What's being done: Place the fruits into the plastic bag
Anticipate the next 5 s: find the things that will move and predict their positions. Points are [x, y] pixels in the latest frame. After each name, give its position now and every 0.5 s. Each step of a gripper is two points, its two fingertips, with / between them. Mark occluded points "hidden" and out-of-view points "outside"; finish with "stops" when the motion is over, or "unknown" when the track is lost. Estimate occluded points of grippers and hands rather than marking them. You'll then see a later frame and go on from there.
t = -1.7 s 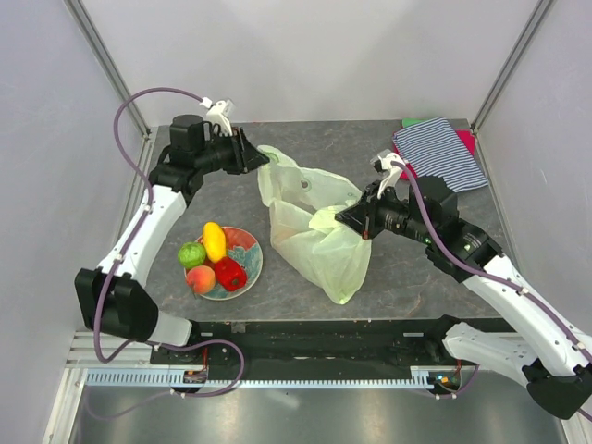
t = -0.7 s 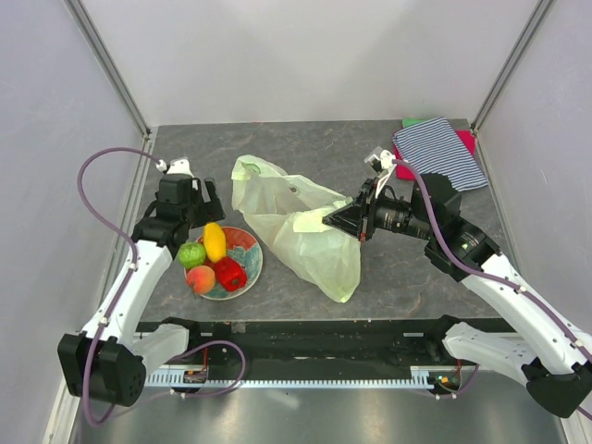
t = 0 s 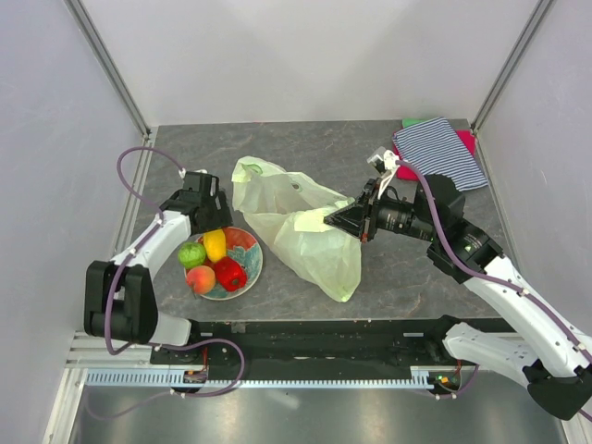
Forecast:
pale green plastic bag: [302, 228] [302, 228] [302, 228] [302, 228] [303, 228] [304, 228] [306, 228] [309, 230] [313, 234] stops
yellow mango: [215, 241] [215, 242] [220, 239] [217, 221] [230, 202] [256, 191] [277, 189] [295, 219] [295, 244] [294, 255] [292, 260]
bumpy green fruit: [191, 255] [192, 255] [197, 255] [208, 249] [209, 252] [210, 251] [211, 251] hidden hidden hidden hidden
robot's left gripper: [200, 230]/[227, 223] [203, 234]/[225, 228] [212, 231]/[228, 227] [205, 207]/[222, 201] [203, 180]/[221, 177] [263, 172]/[278, 178] [268, 164]/[284, 169] [300, 210]/[312, 219] [307, 238]/[319, 244] [301, 238]/[318, 246] [297, 226]/[314, 235]

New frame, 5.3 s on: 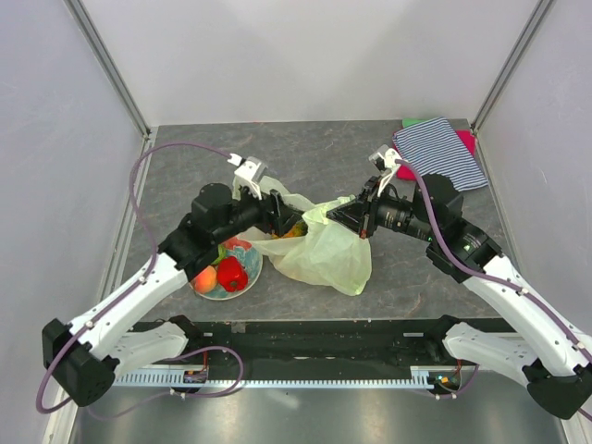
bumpy green fruit: [212, 251] [212, 251] [212, 251] [212, 251] [212, 251] [212, 251] [212, 252] [224, 206] [247, 165] [286, 203] [290, 216]
robot's left gripper: [285, 202]/[304, 212] [255, 171]/[278, 182] [177, 177]/[205, 173] [182, 223]/[206, 214] [195, 241]/[220, 235] [198, 249]/[222, 243] [201, 249]/[220, 243] [197, 209]/[217, 205] [237, 147]/[252, 159] [289, 196]/[293, 215] [279, 200]/[292, 212]

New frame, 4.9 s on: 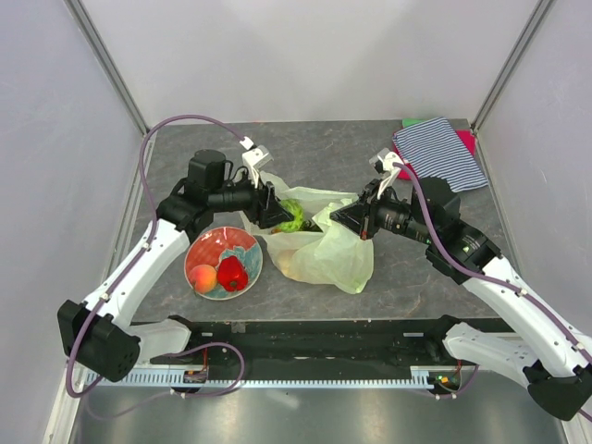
bumpy green fruit: [289, 216] [294, 216] [303, 230] hidden hidden hidden hidden hidden hidden hidden hidden
robot's left gripper: [283, 203]/[293, 216] [287, 205]/[302, 217] [297, 231]/[311, 245] [291, 232]/[311, 249] [287, 214]/[307, 231] [294, 198]/[304, 216] [258, 183]/[267, 202] [202, 203]/[220, 198] [181, 235]/[204, 222] [174, 252]/[198, 233] [175, 269]/[198, 246]

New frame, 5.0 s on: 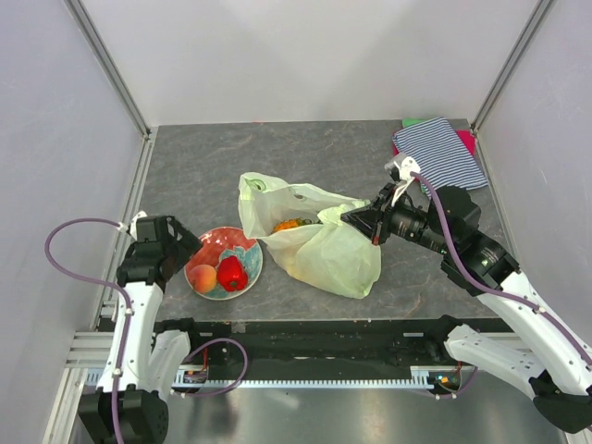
peach: [203, 278] [205, 278] [216, 272] [221, 271] [224, 271] [221, 267] [206, 237] [202, 189] [275, 165] [289, 190] [301, 207]
red bell pepper: [232, 274] [233, 273] [242, 267] [247, 264] stops
robot's left gripper: [174, 267]/[197, 244] [189, 277]/[214, 258] [200, 268]/[219, 254] [205, 268]/[227, 250] [214, 276]/[233, 257] [211, 273]/[227, 255] [194, 244]/[209, 224] [189, 194]/[204, 179] [276, 152]/[288, 168] [296, 193]/[308, 207] [292, 196]/[311, 209]

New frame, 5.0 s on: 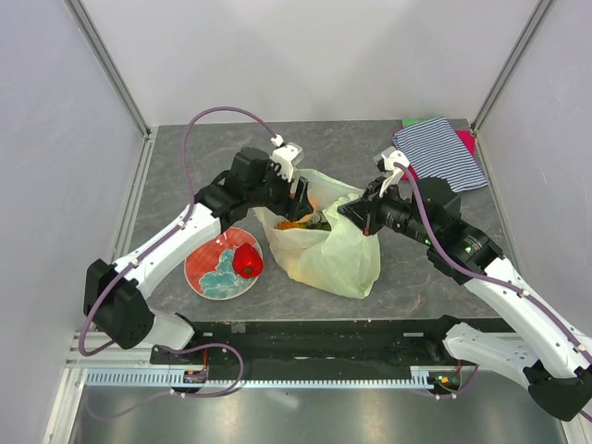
peach: [302, 207] [315, 230] hidden hidden hidden hidden hidden hidden hidden hidden hidden
red bell pepper: [247, 261] [247, 261] [247, 261] [247, 261] [247, 261] [247, 261] [247, 261] [247, 261] [247, 260] [241, 250] [230, 177]
robot's left gripper: [292, 196]/[311, 209] [302, 225]/[321, 239] [300, 225]/[322, 243] [298, 208]/[321, 230] [268, 203]/[291, 227] [213, 214]/[245, 215] [212, 240]/[237, 231] [232, 265]/[253, 255] [238, 262]/[255, 253] [231, 258]/[248, 249] [215, 175]/[234, 174]

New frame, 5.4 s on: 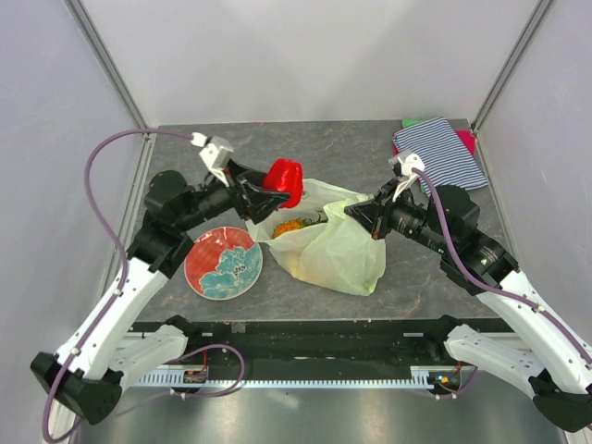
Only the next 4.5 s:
pale green plastic bag: [317, 233] [319, 233] [321, 232] [323, 231] [322, 231] [322, 231] [322, 231] [322, 222] [323, 195] [306, 191]
red bell pepper: [283, 183] [289, 199] [296, 205] [311, 228] [312, 236] [307, 241] [306, 242] [306, 242] hidden hidden
small orange pineapple: [295, 228] [295, 228] [297, 228] hidden [297, 230] [295, 232] [295, 232] [295, 232] hidden [290, 201]
robot's left gripper: [274, 176]/[289, 193] [288, 199]/[304, 214] [285, 197]/[305, 209] [299, 228]/[316, 242] [296, 234]/[316, 251] [295, 201]/[316, 222] [250, 169]/[283, 186] [255, 182]/[278, 193] [242, 171]/[242, 171] [232, 156]/[232, 156]
robot's right gripper: [346, 207]/[346, 207] [346, 207]/[346, 207] [343, 207]/[343, 207] [343, 208]/[343, 208] [343, 208]/[343, 208] [344, 207]/[344, 207] [343, 208]/[343, 208] [344, 207]/[344, 207] [335, 163]/[335, 163] [325, 154]/[325, 154]

